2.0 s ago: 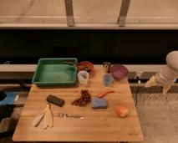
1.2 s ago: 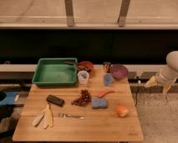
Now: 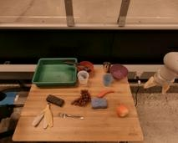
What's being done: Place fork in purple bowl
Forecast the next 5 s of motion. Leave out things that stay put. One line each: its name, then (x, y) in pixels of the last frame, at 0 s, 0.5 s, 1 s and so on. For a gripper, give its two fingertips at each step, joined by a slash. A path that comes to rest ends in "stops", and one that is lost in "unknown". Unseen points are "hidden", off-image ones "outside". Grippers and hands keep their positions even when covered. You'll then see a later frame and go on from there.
robot's right gripper: (147, 87)/(165, 92) (136, 83)/(153, 86) (118, 90)/(134, 88) (103, 103)/(118, 96) (103, 103)/(118, 96) (92, 103)/(105, 94) (70, 109)/(82, 96) (70, 110)/(82, 97) (67, 119)/(78, 106) (63, 123)/(74, 109) (61, 124)/(72, 110)

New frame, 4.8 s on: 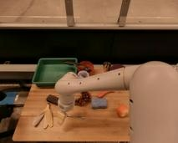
metal fork: (71, 116) (71, 116) (71, 116) (71, 116) (71, 116) (71, 117) (69, 120) (68, 122) (69, 118) (71, 110) (79, 94)
robot's right gripper: (61, 123)/(72, 110) (62, 125)/(72, 112) (64, 126)/(74, 112) (64, 126)/(73, 111) (63, 126)/(73, 112) (65, 125)/(72, 115) (68, 121)/(69, 119) (68, 120)/(69, 119) (68, 118)/(69, 117) (70, 109)/(71, 108) (78, 92)/(78, 91)

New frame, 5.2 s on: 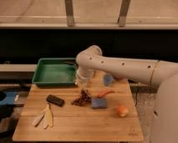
metal fork: (83, 88) (94, 80) (98, 79) (97, 79) (100, 75) (111, 65) (114, 61) (114, 61) (118, 62) (130, 68) (130, 73)
robot's right gripper: (82, 86)/(83, 85) (93, 77)/(94, 77) (98, 77)/(99, 76) (97, 77)/(98, 76) (100, 72)/(101, 72) (113, 64)/(114, 64) (116, 60)/(117, 60) (116, 60)/(117, 60) (118, 60)/(119, 60) (131, 67)/(132, 67) (132, 72)/(133, 72)

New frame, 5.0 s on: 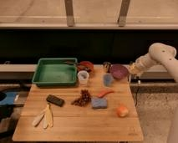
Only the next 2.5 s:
metal fork: (130, 73) (127, 74) (125, 73) (124, 73) (121, 72) (119, 71)
robot's right gripper: (132, 72)/(133, 72) (129, 73)/(129, 73) (126, 74)/(127, 74) (125, 74)/(126, 74) (123, 73)/(124, 73) (121, 71)/(122, 71)

